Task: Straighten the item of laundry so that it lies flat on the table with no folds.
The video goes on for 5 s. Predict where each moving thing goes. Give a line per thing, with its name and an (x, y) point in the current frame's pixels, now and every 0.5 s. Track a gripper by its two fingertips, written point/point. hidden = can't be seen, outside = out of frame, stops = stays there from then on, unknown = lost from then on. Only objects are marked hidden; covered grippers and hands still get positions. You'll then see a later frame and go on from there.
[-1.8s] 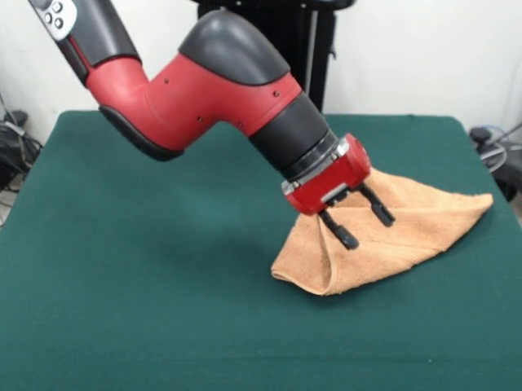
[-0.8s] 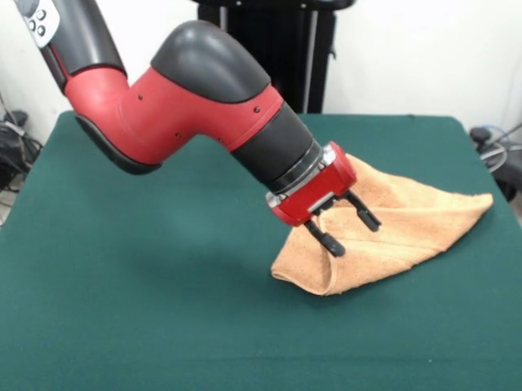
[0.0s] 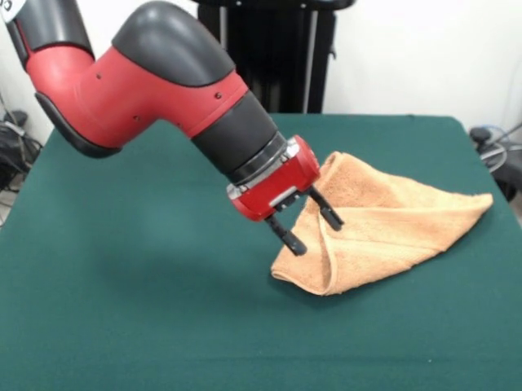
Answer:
gripper: (340, 227)/(313, 247) (326, 227)/(297, 246) (338, 227)/(309, 247) (357, 230)/(330, 249) (371, 226)/(345, 246) (377, 226)/(352, 246) (373, 226)/(348, 246) (357, 228)/(332, 247) stops

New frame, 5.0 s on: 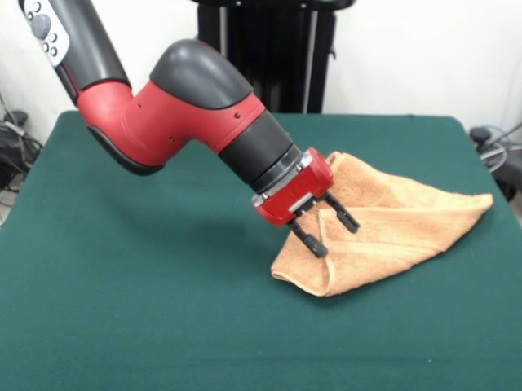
gripper: (356, 229)/(332, 248) (356, 229)/(331, 249) (354, 229)/(330, 248) (347, 227)/(323, 246) (342, 226)/(318, 245) (360, 230)/(335, 249) (375, 239)/(349, 258) (371, 241)/(345, 260) (376, 243)/(350, 262) (374, 246)/(348, 265) (393, 249)/(368, 267)

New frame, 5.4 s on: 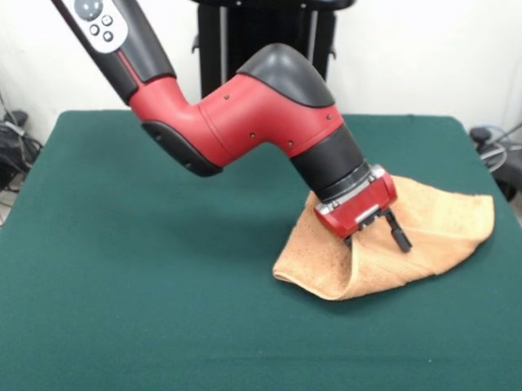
gripper: (408, 249)/(383, 268) (417, 248)/(393, 266) (405, 258)/(402, 260) (398, 262)/(398, 262) (398, 264)/(398, 264) (398, 260)/(398, 260) (396, 258)/(396, 258) (388, 259)/(388, 259) (386, 259)/(386, 259) (384, 264)/(384, 264) (396, 277)/(396, 277)

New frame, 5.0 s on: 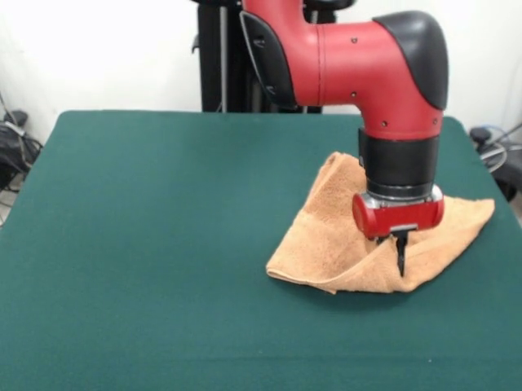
orange towel: (375, 229) (378, 232) (379, 235) (380, 238) (381, 237) (373, 234) (353, 229) (351, 228) (350, 228) (350, 228) (352, 235)
gripper: (396, 278)/(396, 278) (403, 289)/(403, 289) (405, 293)/(405, 293) (407, 300)/(407, 300) (403, 296)/(403, 296) (386, 284)/(386, 284) (341, 267)/(341, 267) (334, 265)/(334, 265) (333, 265)/(333, 265) (333, 265)/(333, 265) (343, 269)/(324, 260)

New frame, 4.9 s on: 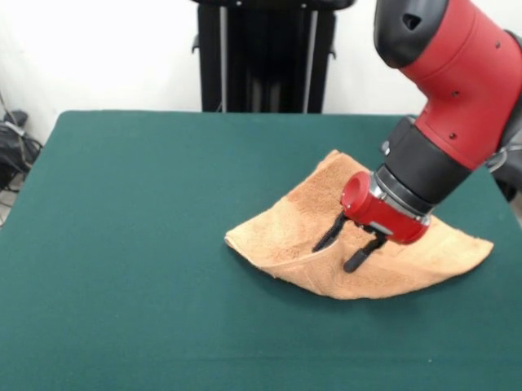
gripper: (334, 265)/(332, 264) (346, 269)/(321, 258) (350, 268)/(322, 255) (378, 249)/(345, 234) (442, 211)/(403, 196) (432, 237)/(384, 227) (372, 259)/(330, 253) (444, 246)/(403, 245) (476, 239)/(436, 241) (479, 239)/(438, 242) (484, 232)/(442, 236)

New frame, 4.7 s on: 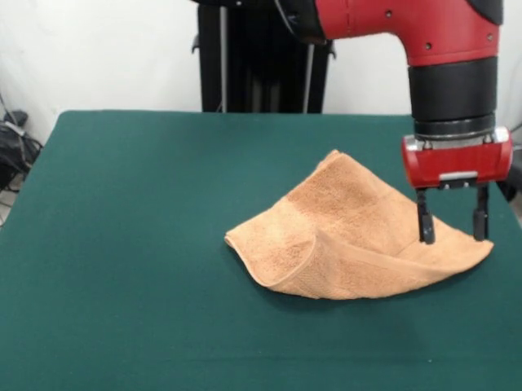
gripper: (481, 239)/(440, 242) (483, 230)/(440, 233) (474, 212)/(430, 217) (474, 197)/(432, 202) (487, 175)/(448, 180) (461, 142)/(425, 146) (426, 142)/(391, 144) (386, 145)/(351, 147) (368, 145)/(333, 146) (366, 144)/(334, 145) (360, 144)/(330, 145)

